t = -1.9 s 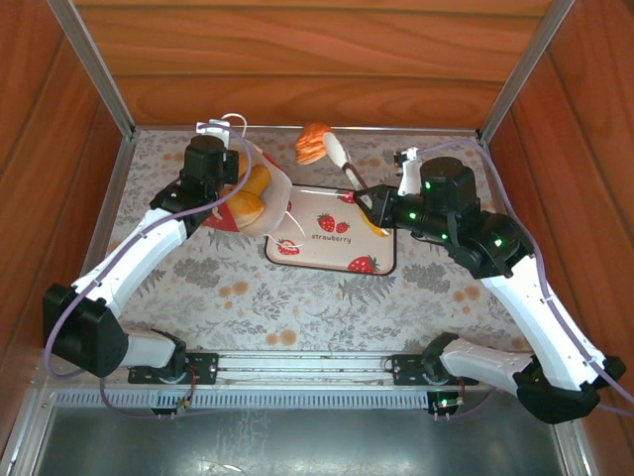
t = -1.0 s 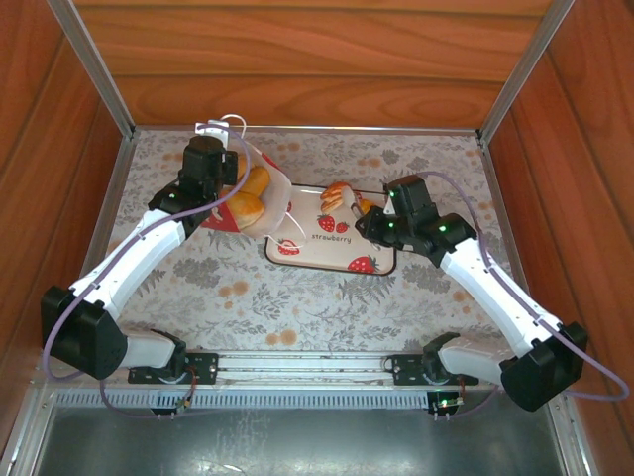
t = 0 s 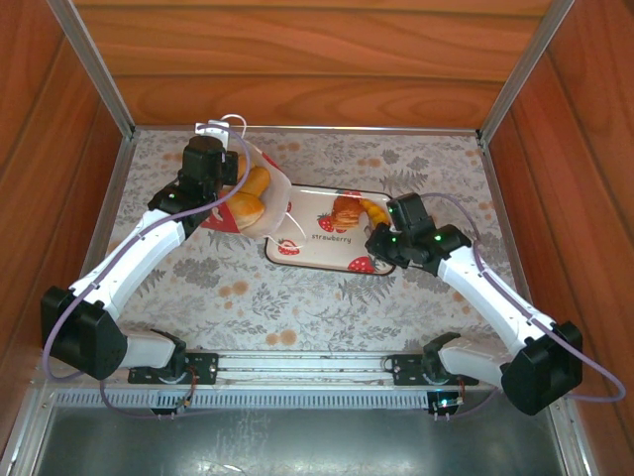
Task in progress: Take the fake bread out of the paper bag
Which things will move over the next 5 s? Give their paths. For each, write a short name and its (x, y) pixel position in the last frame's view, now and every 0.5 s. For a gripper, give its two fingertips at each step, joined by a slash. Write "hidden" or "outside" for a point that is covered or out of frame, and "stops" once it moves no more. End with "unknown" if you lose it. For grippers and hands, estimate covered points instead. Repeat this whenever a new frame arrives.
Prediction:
robot's left gripper: (219, 148)/(220, 148) (220, 148)/(221, 148) (221, 148)/(221, 148) (221, 148)/(221, 148) (222, 148)/(223, 149) (224, 149)/(225, 149) (226, 150)/(227, 150) (230, 153)/(230, 153) stops
robot's right gripper: (366, 244)/(374, 249) (368, 253)/(377, 259) (364, 259)/(375, 266) (369, 258)/(382, 266) (368, 240)/(378, 247) (334, 214)/(343, 217) (293, 220)/(305, 222) (282, 228)/(297, 231) (285, 229)/(301, 234) (276, 229)/(293, 234) (273, 215)/(289, 221)

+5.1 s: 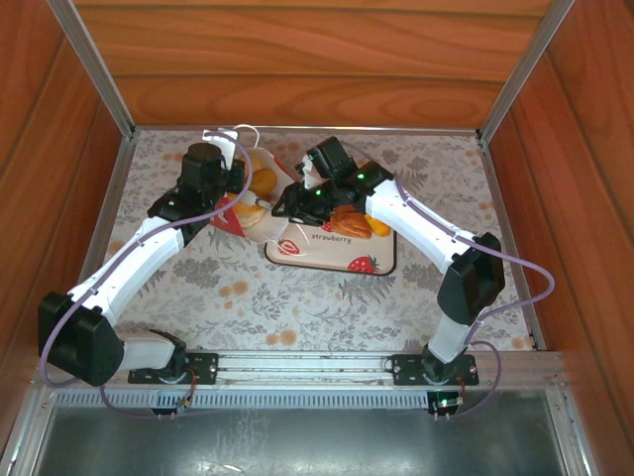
oval golden bread roll: (245, 210) (244, 210) (245, 210) (244, 209) (247, 206) (251, 203) (263, 188) (279, 174) (304, 164) (322, 196) (340, 228)
long orange bread loaf: (259, 186) (259, 186) (260, 186) (260, 186) (260, 187) (261, 187) (252, 194) (250, 195) (251, 192) (252, 196) (253, 199)
robot's right gripper: (273, 214)/(289, 220) (271, 209)/(286, 215) (275, 214)/(291, 219) (273, 220)/(286, 225) (278, 218)/(290, 221) (287, 214)/(299, 217) (302, 210)/(314, 211) (323, 207)/(334, 208) (351, 206)/(363, 207) (383, 221)/(396, 224) (388, 250)/(400, 257)

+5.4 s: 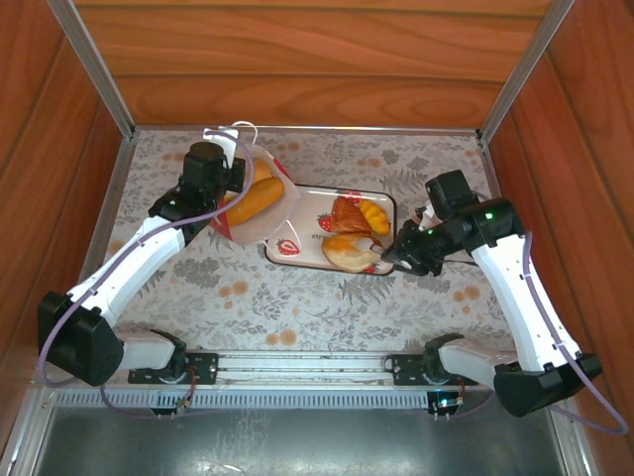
robot's left gripper: (231, 152)/(232, 153) (231, 152)/(232, 153) (230, 153)/(231, 153) (230, 154)/(231, 154) (230, 153)/(230, 154) (229, 154)/(230, 154) (230, 154)/(231, 154) (235, 156)/(236, 156) (241, 160)/(241, 160) (245, 162)/(246, 162) (250, 163)/(251, 163)
robot's right gripper: (383, 257)/(393, 265) (389, 253)/(399, 262) (393, 255)/(403, 263) (392, 250)/(406, 262) (395, 237)/(408, 248) (385, 218)/(395, 226) (313, 208)/(325, 210) (293, 209)/(306, 210) (290, 204)/(304, 205) stops

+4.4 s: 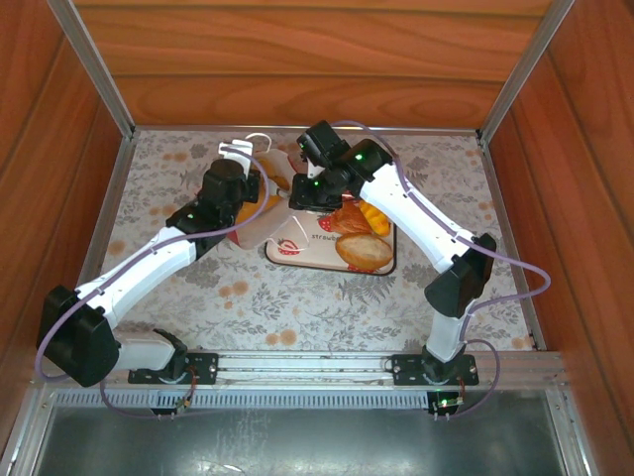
red and white paper bag: (260, 198) (260, 199) (260, 199) (259, 197) (258, 195) (257, 192) (255, 189) (248, 185) (242, 181) (232, 179) (235, 185)
long orange bread loaf: (260, 200) (261, 200) (262, 200) (263, 197) (268, 189) (273, 181) (279, 172) (289, 154) (310, 134) (337, 154) (317, 203)
round orange bun: (261, 173) (264, 172) (265, 172) (262, 173) (259, 177) (256, 180) (253, 183) (246, 184) (244, 177) (235, 176) (233, 178)
robot's left gripper: (245, 162)/(246, 162) (250, 163)/(251, 163) (251, 163)/(252, 164) (253, 163)/(253, 163) (252, 164)/(253, 164) (249, 161)/(249, 161) (242, 156)/(243, 156) (233, 153)/(234, 153) (227, 152)/(228, 152) (216, 150)/(217, 150) (213, 151)/(214, 151)
robot's right gripper: (291, 205)/(307, 207) (289, 204)/(306, 206) (287, 204)/(301, 207) (289, 203)/(301, 205) (291, 198)/(302, 199) (301, 196)/(313, 196) (321, 195)/(333, 194) (333, 186)/(344, 186) (356, 179)/(368, 179) (378, 195)/(390, 196) (350, 217)/(361, 216)

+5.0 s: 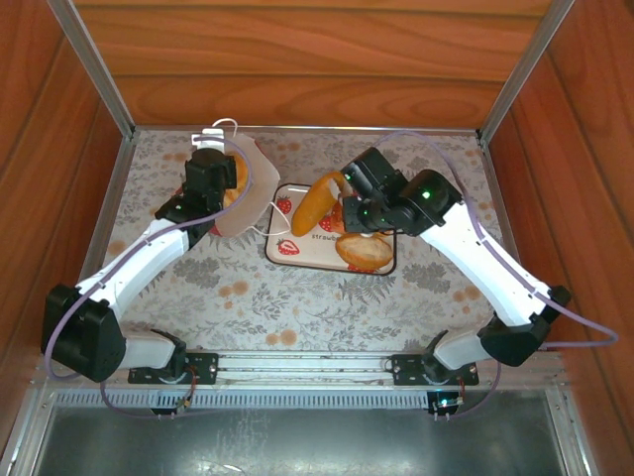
long orange bread loaf: (317, 203) (306, 217) (300, 224) (297, 221) (300, 223) (301, 223) (297, 218) (296, 217) (296, 217) (296, 216) (302, 213)
robot's right gripper: (350, 216)/(362, 216) (335, 230)/(346, 231) (333, 221)/(345, 224) (332, 212)/(346, 215) (332, 229)/(345, 233) (329, 246)/(338, 249) (323, 233)/(331, 235) (322, 230)/(333, 232) (320, 225)/(335, 230) (313, 231)/(327, 236) (315, 228)/(326, 231)

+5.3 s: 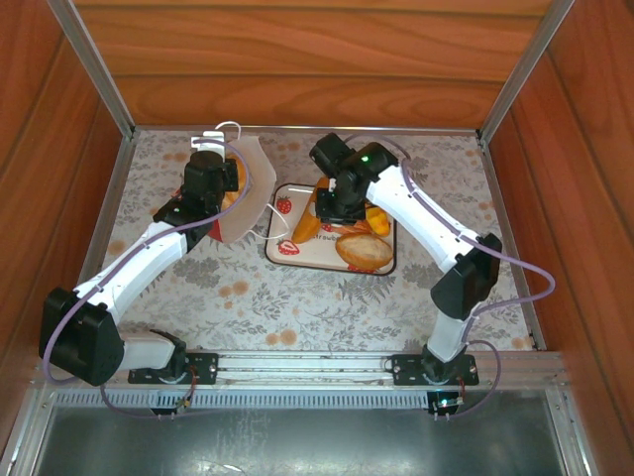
red and white paper bag: (233, 188) (219, 190) (205, 191) stops
long orange bread loaf: (311, 211) (314, 213) (316, 214) (319, 216) (320, 219) (321, 222) (313, 227) (309, 229) stops
round orange bun: (232, 180) (218, 182) (204, 184) (195, 185) stops
robot's left gripper: (218, 154)/(219, 154) (197, 153)/(198, 153) (172, 159)/(173, 159) (175, 159)/(176, 159) stops
robot's right gripper: (324, 222)/(335, 222) (328, 224)/(340, 222) (320, 220)/(330, 217) (325, 221)/(336, 218) (328, 229)/(339, 226) (318, 223)/(333, 219) (312, 229)/(326, 225) (312, 227)/(328, 222) (316, 235)/(332, 230) (314, 233)/(327, 230) (320, 232)/(332, 229)

